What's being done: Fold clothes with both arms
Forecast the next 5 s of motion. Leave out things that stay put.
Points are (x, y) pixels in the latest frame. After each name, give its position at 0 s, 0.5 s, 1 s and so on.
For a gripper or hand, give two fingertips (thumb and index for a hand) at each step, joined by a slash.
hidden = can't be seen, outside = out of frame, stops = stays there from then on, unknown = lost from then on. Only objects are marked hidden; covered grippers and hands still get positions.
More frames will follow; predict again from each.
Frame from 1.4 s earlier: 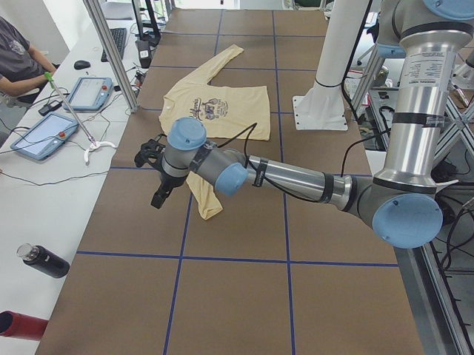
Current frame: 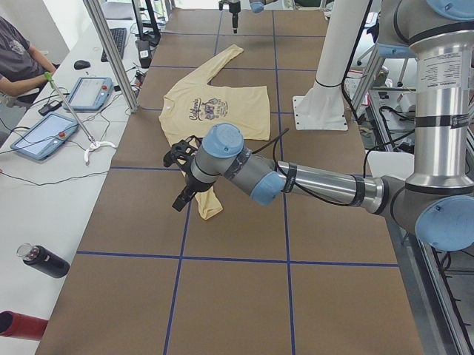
robot's left gripper: (179, 207)/(196, 188) (180, 206)/(197, 187) (180, 207)/(197, 187) (180, 207)/(197, 187) (180, 207)/(196, 186) (180, 207)/(196, 187) (180, 208)/(196, 187) (180, 207)/(196, 187) (182, 206)/(198, 186) (185, 204)/(200, 184) (193, 202)/(205, 183)
robot's right gripper: (236, 33)/(237, 28) (228, 43)/(231, 38) (231, 46)/(234, 41) (234, 47)/(236, 43) (233, 46)/(233, 46) (217, 44)/(217, 44) (199, 69)/(199, 69) (189, 93)/(190, 93) (188, 110)/(188, 109) (177, 112)/(185, 110) (180, 97)/(191, 95)

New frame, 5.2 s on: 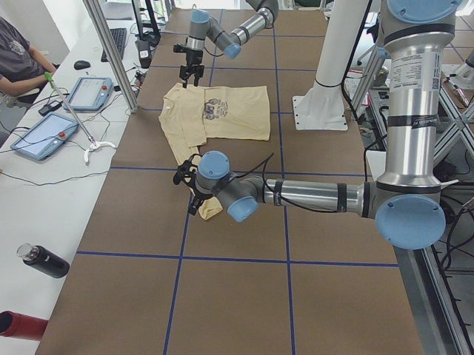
yellow long-sleeved shirt: (210, 122) (210, 122) (210, 122) (210, 122) (210, 121) (210, 121) (211, 118) (212, 115) (213, 114) stops
robot's left gripper: (195, 210)/(206, 191) (197, 216)/(205, 203) (198, 219)/(203, 209) (201, 222)/(206, 211) (204, 221)/(208, 213) (209, 201)/(209, 201) (198, 140)/(198, 139) (197, 86)/(197, 86) (196, 62)/(196, 62) (199, 61)/(198, 60) (200, 62)/(197, 54)
robot's right gripper: (186, 87)/(196, 86) (196, 75)/(204, 73) (198, 74)/(205, 71) (198, 74)/(205, 72) (199, 75)/(206, 72) (200, 71)/(207, 69) (203, 53)/(209, 51) (206, 45)/(211, 42) stops

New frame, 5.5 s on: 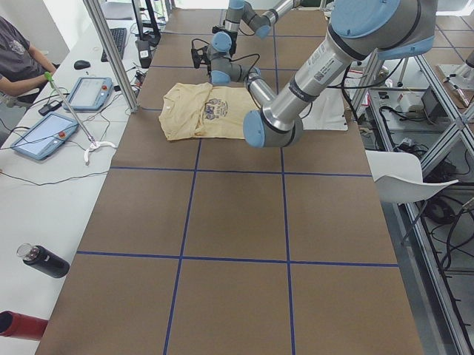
robot's left gripper: (208, 75)/(205, 61) (218, 94)/(218, 79) (219, 97)/(219, 82) (219, 99)/(219, 84) (219, 99)/(219, 84) (219, 100)/(219, 85) (219, 100)/(219, 85) (234, 110)/(231, 96) (253, 130)/(250, 118) (264, 138)/(261, 128) (274, 137)/(270, 128)
robot's right gripper: (221, 64)/(229, 62) (242, 83)/(251, 81) (253, 87)/(261, 85) (259, 86)/(267, 83) (262, 88)/(269, 85) (263, 88)/(268, 86) (267, 84)/(267, 84) (271, 79)/(271, 79) stops

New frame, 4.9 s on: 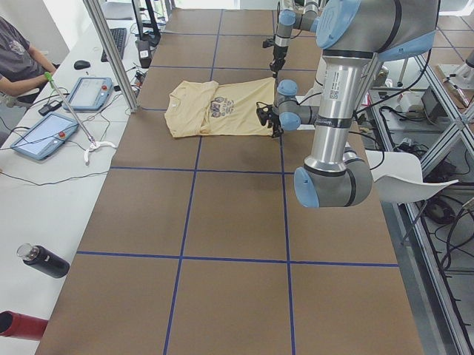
yellow long-sleeved shirt: (219, 108) (219, 108) (220, 107) (229, 105) (229, 105) (222, 106) (214, 108) (211, 108) stops
robot's left gripper: (273, 137)/(269, 128) (275, 136)/(272, 129) (276, 128)/(276, 128) (287, 117)/(287, 117) (289, 108)/(289, 108) (253, 104)/(253, 104) (217, 112)/(217, 112) (201, 110)/(201, 110) (192, 121)/(192, 121) (190, 126)/(190, 126) (190, 128)/(190, 128)
robot's right gripper: (274, 77)/(275, 77) (275, 77)/(275, 77) (275, 77)/(275, 77) (284, 76)/(284, 76) (281, 69)/(281, 69) (249, 69)/(249, 69) (220, 62)/(220, 62) (203, 63)/(203, 63) (197, 71)/(197, 71) (196, 77)/(196, 77) (195, 79)/(196, 78)

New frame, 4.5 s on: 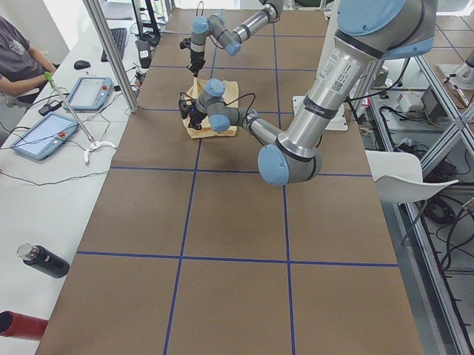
human hand on the right: (53, 72)/(56, 74) (53, 72)/(56, 74) (53, 72)/(56, 74) (53, 72)/(56, 74) (53, 72)/(56, 74) (53, 72)/(56, 74) (55, 70)/(58, 71) (62, 58)/(67, 58) (75, 49)/(80, 48) (86, 52)/(91, 50) (70, 62)/(74, 60)
robot's left gripper: (190, 126)/(190, 126) (190, 128)/(190, 128) (190, 128)/(189, 123) (189, 117)/(189, 112) (191, 114)/(191, 109) (191, 114)/(191, 110) (191, 116)/(191, 111) (191, 118)/(190, 113) stops
robot's right gripper: (196, 76)/(196, 76) (195, 78)/(196, 78) (190, 79)/(198, 75) (207, 71)/(215, 68) (226, 76)/(235, 74) (233, 81)/(242, 79) (234, 84)/(242, 82) (236, 84)/(238, 84) (235, 82)/(235, 82) (237, 80)/(238, 80) (234, 83)/(241, 81)

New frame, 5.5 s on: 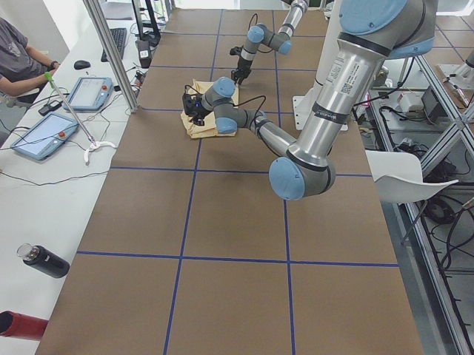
yellow long-sleeved shirt: (210, 109) (215, 107) (221, 104) (232, 102) (244, 99) (255, 97) stops
robot's left gripper: (191, 122)/(190, 117) (191, 122)/(190, 118) (191, 120)/(191, 116) (196, 112)/(195, 107) (215, 107)/(214, 102) (237, 111)/(234, 104) (246, 119)/(244, 112) (248, 124)/(246, 117) (249, 127)/(247, 119) (250, 127)/(247, 120) (248, 123)/(247, 121)
robot's right gripper: (233, 85)/(239, 84) (236, 84)/(236, 84) (250, 79)/(251, 79) (286, 82)/(286, 82) (294, 79)/(296, 77) (260, 65)/(269, 63) (234, 62)/(244, 61) stops

